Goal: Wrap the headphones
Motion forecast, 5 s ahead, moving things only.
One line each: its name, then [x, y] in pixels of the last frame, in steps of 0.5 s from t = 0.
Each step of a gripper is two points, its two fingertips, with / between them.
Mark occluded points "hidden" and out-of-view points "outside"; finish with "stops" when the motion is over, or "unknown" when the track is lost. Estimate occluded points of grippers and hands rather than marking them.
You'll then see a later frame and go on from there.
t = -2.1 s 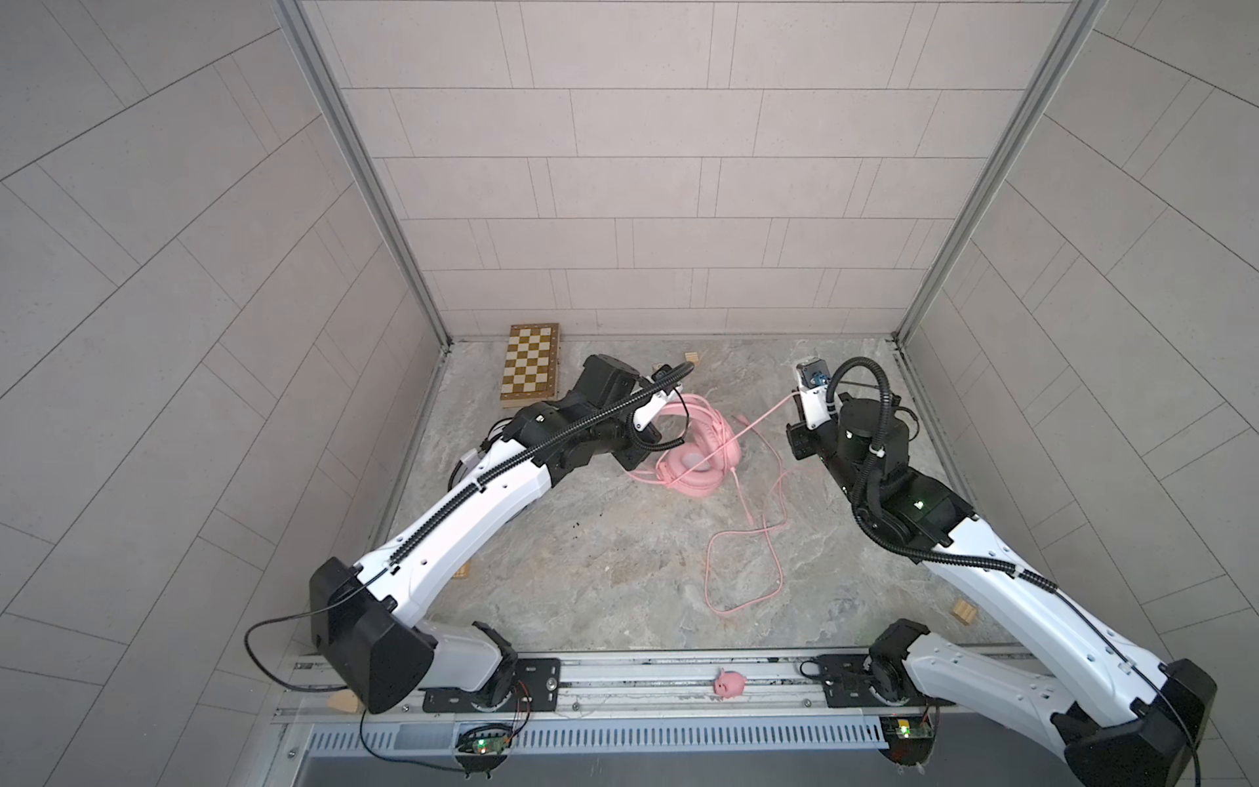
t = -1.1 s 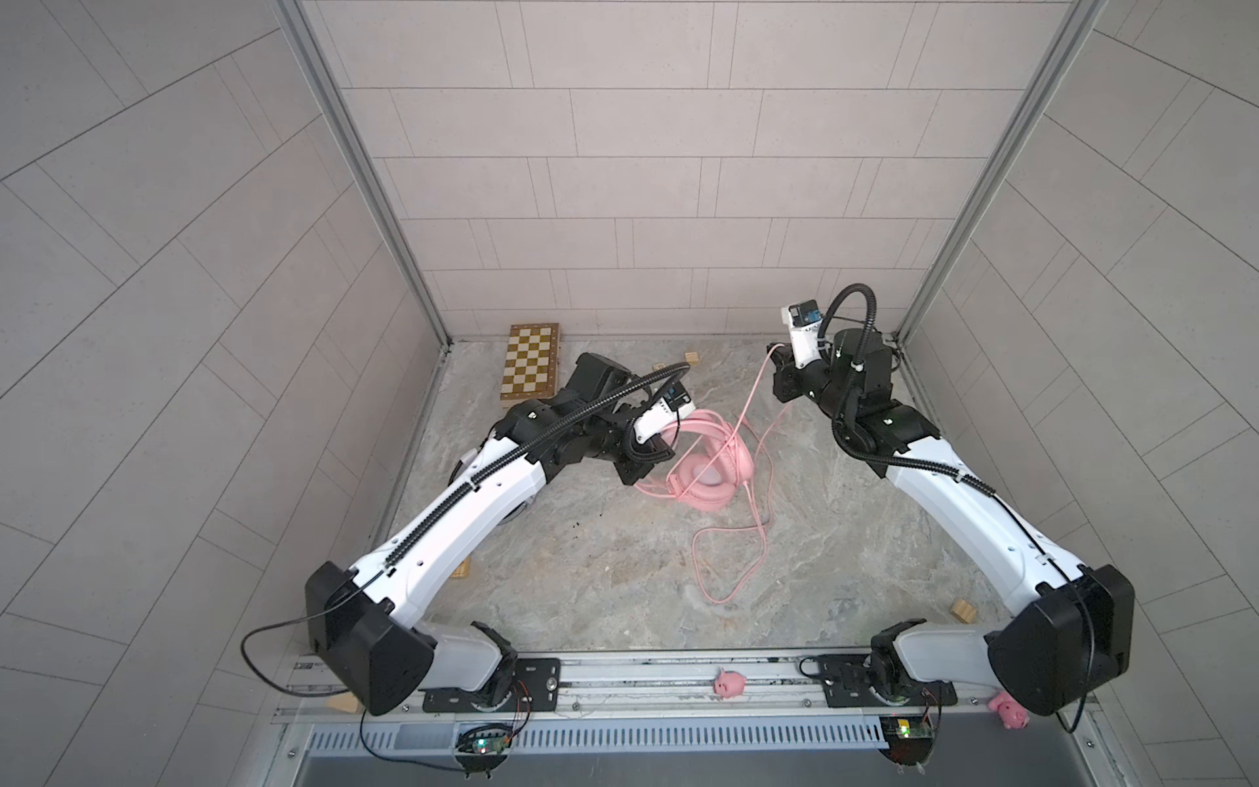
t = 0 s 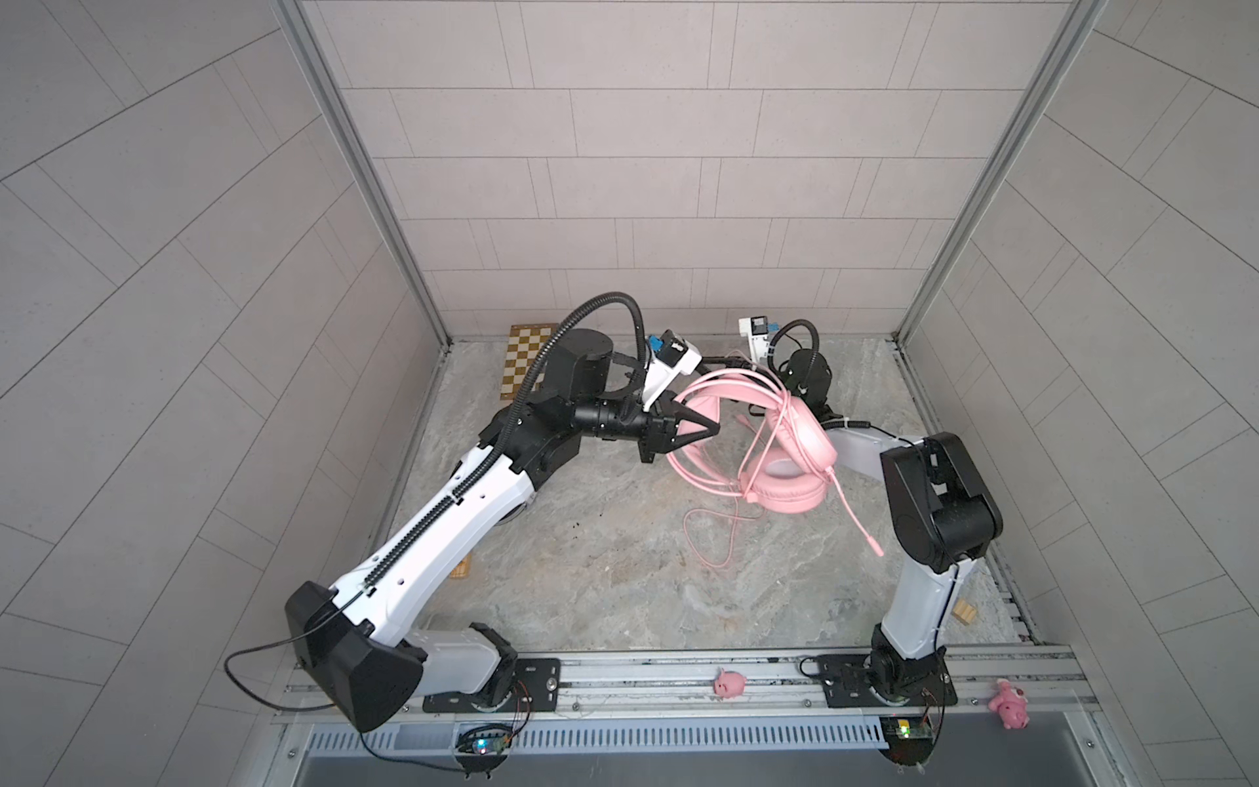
pink headphones with cable: [757, 441] [766, 406] [755, 377] [714, 340] [693, 334] [662, 360] [655, 369] [657, 360] [660, 336] [659, 330] [646, 325]
left gripper: [720, 425]/[718, 431] [725, 387]/[723, 393] [712, 359]/[711, 365] [677, 334]/[678, 340] [658, 330]/[660, 336] [635, 357]/[638, 363] [628, 366]/[632, 372] [626, 355]/[630, 361] [624, 331]/[626, 336] [622, 324]/[624, 330] [614, 320]/[617, 325]
right gripper: [702, 366]/[702, 360] [704, 396]/[705, 390] [679, 438]/[679, 432] [678, 464]/[678, 460] [682, 481]/[682, 477] [706, 457]/[708, 452] [722, 475]/[732, 464] [711, 491]/[729, 477] [664, 476]/[682, 466] [652, 484]/[658, 477] [659, 521]/[663, 515]

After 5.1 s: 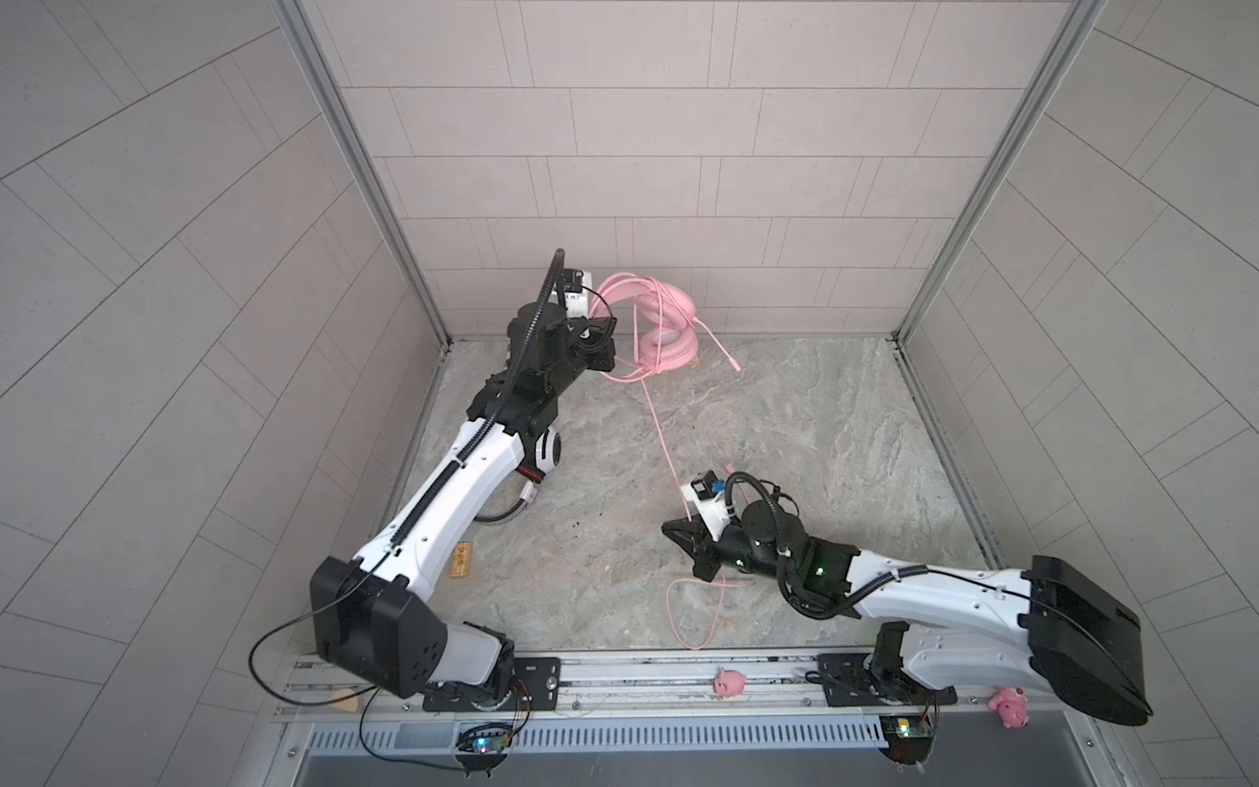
pink headphones with cable: [643, 325] [661, 382] [682, 450] [688, 485] [701, 493] [715, 468] [727, 435] [725, 386] [705, 356] [673, 347] [654, 364]
left gripper: [612, 319]/[616, 325] [635, 373]/[637, 379] [658, 423]/[655, 429] [666, 455]/[664, 461] [676, 464]/[674, 469] [684, 442]/[682, 448] [691, 415]/[689, 421] [689, 373]/[688, 378] [671, 346]/[672, 352] [640, 339]/[643, 345] [622, 357]/[625, 362]
right gripper: [661, 529]/[665, 523] [712, 464]/[716, 458] [744, 419]/[748, 415] [739, 399]/[742, 393] [711, 394]/[713, 388] [692, 408]/[694, 403] [676, 427]/[678, 421] [657, 469]/[659, 463] [657, 499]/[658, 494] [678, 487]/[679, 482] [703, 459]/[706, 453]

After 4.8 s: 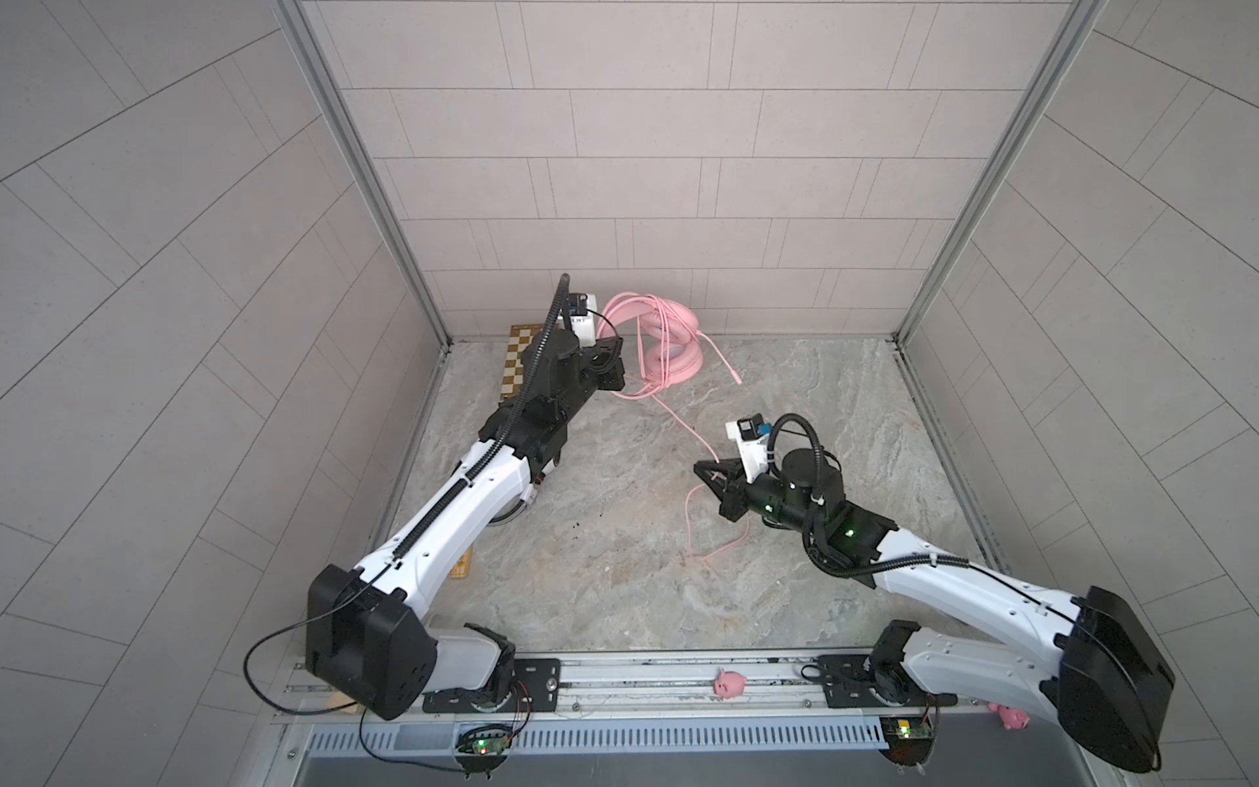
pink headphones with cable: [651, 344] [657, 393] [675, 413] [683, 427] [693, 440] [708, 449] [726, 473] [747, 470] [766, 464] [767, 449] [763, 432]
left gripper: [620, 338]/[624, 344] [626, 384]/[627, 390] [641, 405]/[643, 411] [652, 413]/[652, 419] [666, 423]/[664, 429] [690, 441]/[688, 447] [705, 454]/[703, 460] [717, 443]/[715, 449] [728, 431]/[726, 437] [729, 420]/[727, 426] [727, 406]/[726, 412]
right gripper: [692, 468]/[694, 462] [720, 445]/[724, 439] [742, 421]/[746, 415] [743, 385]/[747, 380] [745, 355]/[749, 351] [745, 348]/[749, 344] [725, 350]/[727, 344] [710, 367]/[710, 361] [696, 381]/[696, 375] [692, 379]/[692, 373] [689, 405]/[690, 399]

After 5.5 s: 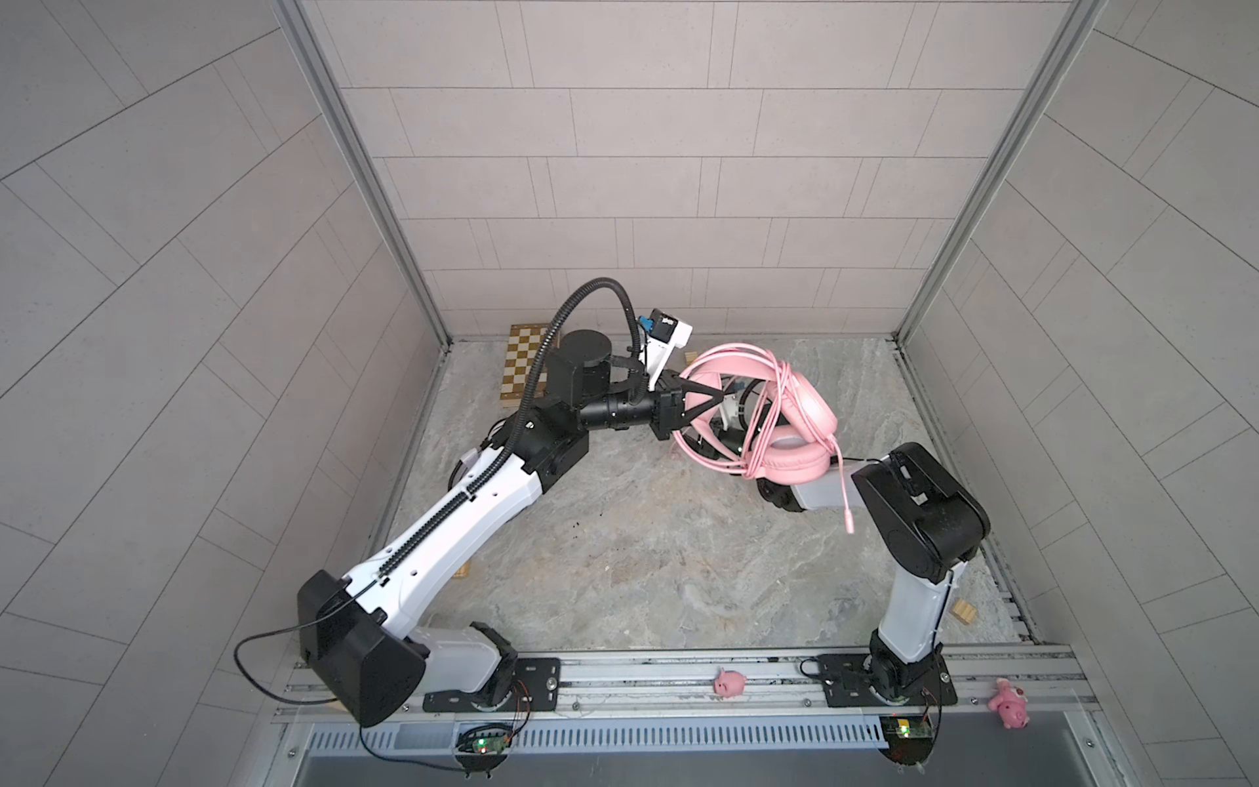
pink headphones with cable: [759, 415] [722, 370] [683, 357] [660, 360] [665, 352] [669, 354] [667, 357] [661, 355] [652, 365] [649, 386] [675, 446]
left gripper: [724, 392]/[724, 397] [684, 362]/[684, 368] [652, 358]/[655, 364] [633, 370]/[637, 376] [632, 352]/[635, 358] [633, 350]/[637, 356] [632, 353]/[636, 359] [626, 351]/[629, 357] [622, 366]/[626, 372] [624, 391]/[627, 397] [655, 437]/[655, 443]
right gripper: [687, 431]/[689, 425] [680, 451]/[681, 446] [684, 465]/[687, 460] [701, 476]/[709, 467] [675, 488]/[696, 478] [618, 439]/[641, 441] [602, 444]/[613, 442] [620, 473]/[624, 469] [665, 480]/[669, 475] [713, 466]/[717, 461] [725, 421]/[729, 418]

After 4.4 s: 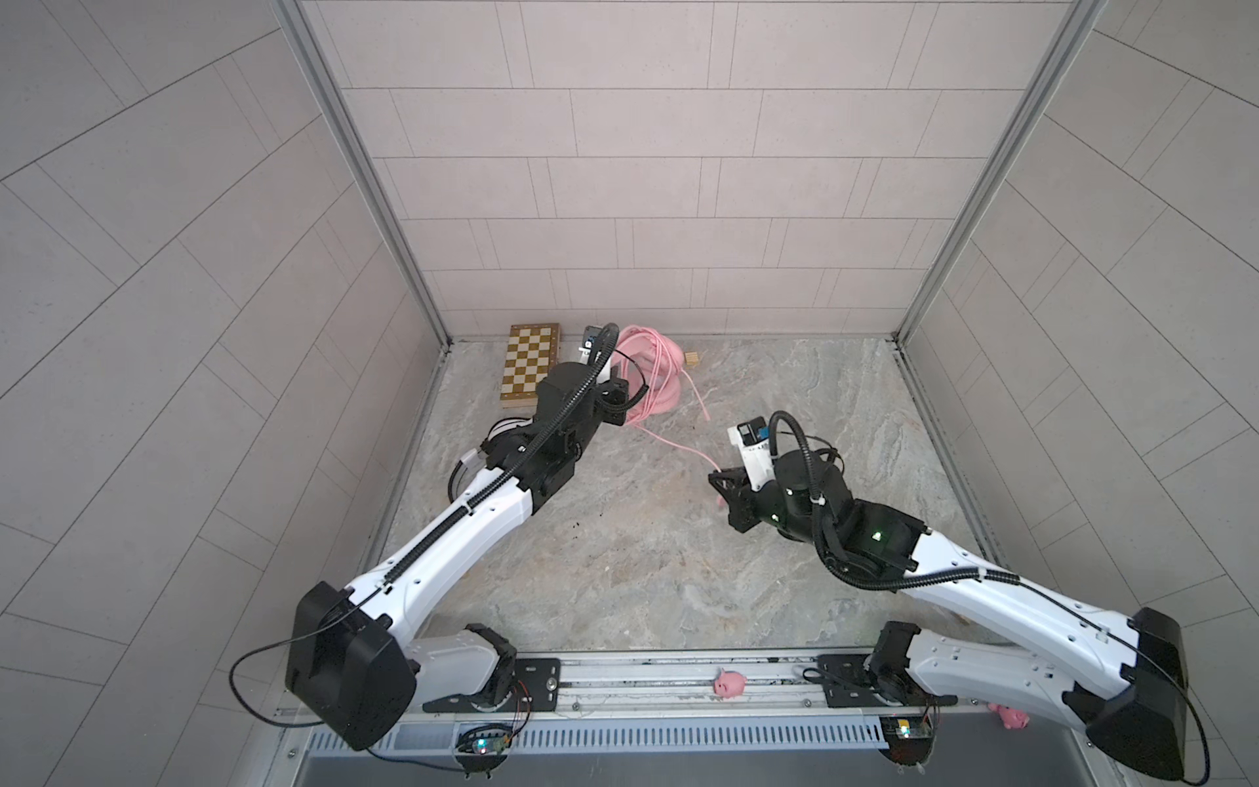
pink headphones with cable: [645, 376] [672, 439] [696, 469] [714, 473] [731, 474] [742, 480] [743, 503] [738, 506] stops
left gripper: [620, 384]/[624, 390] [651, 432]/[651, 437] [679, 455]/[677, 461] [697, 458]/[695, 463] [709, 454]/[707, 460] [717, 453]/[714, 459] [720, 463]/[716, 471] [699, 454]/[690, 468] [675, 443]/[661, 462] [589, 442]/[552, 446] [538, 461]/[490, 463]
right gripper: [706, 478]/[710, 472] [726, 424]/[730, 420] [718, 416]/[722, 411] [727, 420]/[730, 414] [745, 425]/[747, 419] [753, 434]/[755, 428] [753, 454]/[755, 446] [768, 450]/[772, 439] [785, 443]/[790, 429] [822, 463]/[857, 459] [820, 465]/[872, 467]

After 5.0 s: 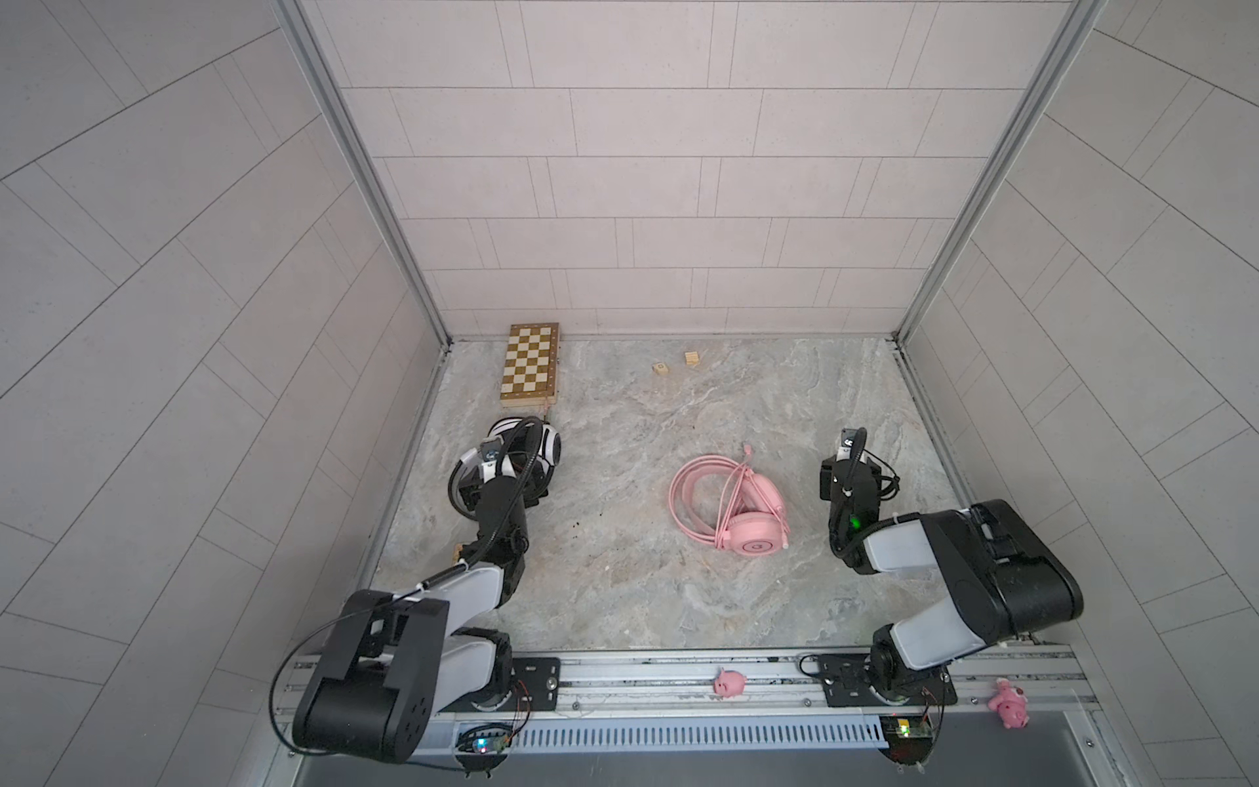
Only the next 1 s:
left gripper: [539, 462]/[492, 464] [525, 439]/[470, 445] [540, 432]/[487, 436]

